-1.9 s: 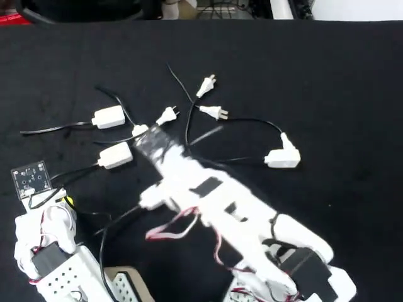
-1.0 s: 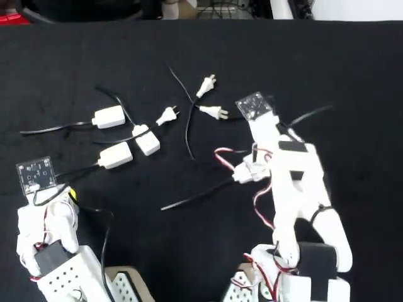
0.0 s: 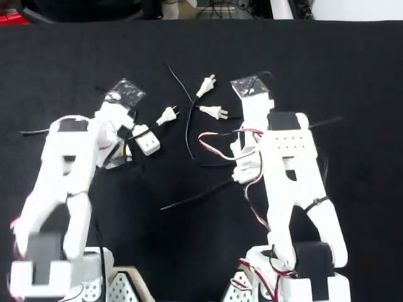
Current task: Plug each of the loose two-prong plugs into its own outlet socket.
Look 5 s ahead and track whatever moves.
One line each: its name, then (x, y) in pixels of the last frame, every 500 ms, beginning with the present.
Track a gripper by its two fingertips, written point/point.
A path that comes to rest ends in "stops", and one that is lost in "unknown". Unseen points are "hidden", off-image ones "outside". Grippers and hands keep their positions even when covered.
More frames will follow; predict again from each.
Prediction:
white outlet socket with black cord: (115, 155) (117, 161) (128, 182) (137, 187) stops
left gripper: (124, 162)/(106, 145) (125, 168)/(115, 153) (134, 189)/(122, 174) (145, 195)/(130, 178) (120, 201)/(104, 185) (105, 206)/(93, 196) (99, 212)/(93, 209) stops
right gripper: (252, 165)/(274, 157) (252, 165)/(274, 157) (252, 165)/(274, 157) (252, 165)/(274, 157) (232, 162)/(254, 149) (203, 151)/(217, 133) (168, 135)/(170, 112) (166, 127)/(166, 108) (166, 123)/(166, 110) (171, 151)/(171, 138) (168, 172)/(167, 159)

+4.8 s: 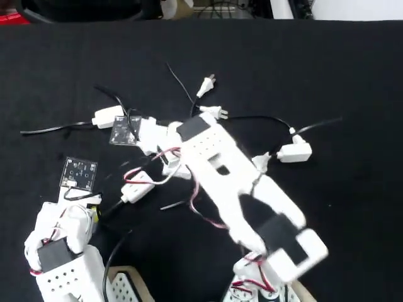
white two-prong plug with black cord: hidden hidden hidden hidden hidden (152, 161) (147, 164) (141, 165) (139, 181) (142, 182) (146, 179)
left gripper: (97, 213)/(91, 210) (97, 213)/(91, 210) (97, 213)/(91, 210) (97, 213)/(91, 210) (97, 213)/(91, 210) (97, 213)/(91, 210) (97, 213)/(91, 210) (97, 209)/(91, 206) (117, 167)/(88, 171) (110, 163)/(80, 168) (97, 176)/(76, 178)
right gripper: (169, 169)/(169, 157) (166, 176)/(164, 163) (164, 180)/(160, 168) (164, 180)/(160, 168) (169, 166)/(172, 155) (156, 163)/(166, 154) (142, 172)/(154, 164) (136, 174)/(148, 166) (132, 187)/(142, 175) (135, 187)/(146, 176) (138, 184)/(151, 176)

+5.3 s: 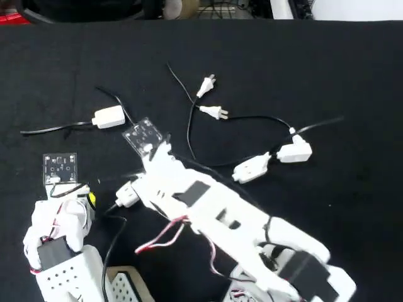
white outlet socket with black cord: (132, 192) (137, 195) (140, 190) (140, 189) (140, 190) (140, 190) (142, 192) (159, 191) (194, 185) (225, 187) (230, 188)
left gripper: (93, 194)/(86, 194) (94, 198)/(89, 197) (94, 198)/(89, 197) (94, 198)/(89, 197) (94, 198)/(89, 197) (94, 198)/(89, 197) (95, 197)/(89, 197) (95, 197)/(89, 196) (95, 197)/(89, 196) (96, 196)/(90, 195) (103, 167)/(89, 167)
right gripper: (136, 183)/(147, 176) (142, 187)/(152, 179) (145, 182)/(156, 174) (147, 183)/(157, 175) (145, 184)/(156, 176) (145, 184)/(156, 176) (148, 185)/(159, 177) (164, 185)/(175, 177) (199, 179)/(211, 173) (228, 180)/(240, 174) (236, 179)/(249, 173)

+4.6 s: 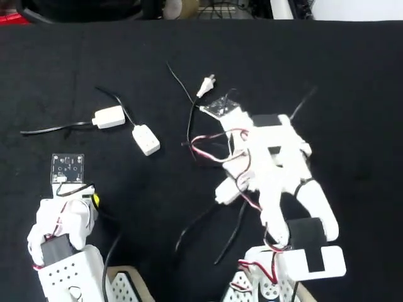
white outlet socket with black cord: (109, 117) (109, 117) (109, 117) (109, 117) (109, 120) (108, 134) (105, 159) (104, 162) stops
left gripper: (96, 196)/(91, 195) (105, 160)/(88, 160) (113, 124)/(86, 125) (113, 99)/(82, 106) (107, 101)/(78, 113) (109, 122)/(77, 129) (110, 147)/(73, 150) (106, 152)/(70, 156) (94, 169)/(68, 162) (95, 190)/(80, 165) (114, 189)/(98, 157)
right gripper: (233, 180)/(246, 174) (237, 179)/(250, 172) (241, 178)/(254, 170) stops

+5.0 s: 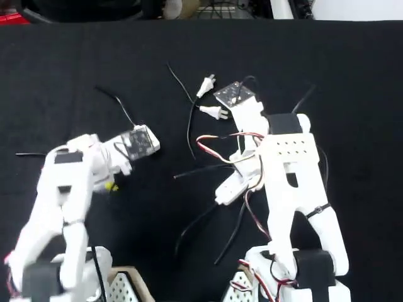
white outlet socket with black cord: (103, 164) (103, 164) (103, 164) (103, 160) (104, 153) (104, 153) (104, 153) (105, 153) (105, 153) (107, 157) (117, 172)
left gripper: (114, 189)/(98, 157) (114, 180)/(98, 154) (110, 177)/(97, 152) (102, 177)/(95, 150) (108, 160)/(97, 140) (108, 167)/(99, 141) (108, 171)/(102, 142) (111, 161)/(105, 143) (108, 161)/(104, 143) (111, 166)/(105, 147) (122, 182)/(115, 163)

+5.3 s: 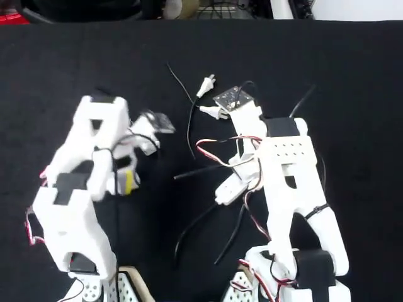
white outlet socket with black cord: (123, 182) (130, 207) (133, 216) stops
white two-prong plug with black cord: (207, 86) (207, 86) (207, 86) (207, 86) hidden hidden (207, 86) hidden hidden (170, 160) (171, 167)
left gripper: (128, 192)/(120, 172) (138, 222)/(126, 197) (140, 227)/(121, 205) (131, 202)/(103, 195) (115, 181)/(84, 182) (105, 176)/(75, 182) stops
right gripper: (240, 180)/(255, 172) (240, 180)/(255, 172) (241, 175)/(258, 168) (236, 149)/(255, 143) (205, 119)/(227, 109) (194, 101)/(217, 90) (193, 100)/(211, 89) (192, 110)/(204, 102) (182, 146)/(190, 136) (177, 167)/(177, 154) (178, 169)/(176, 157)

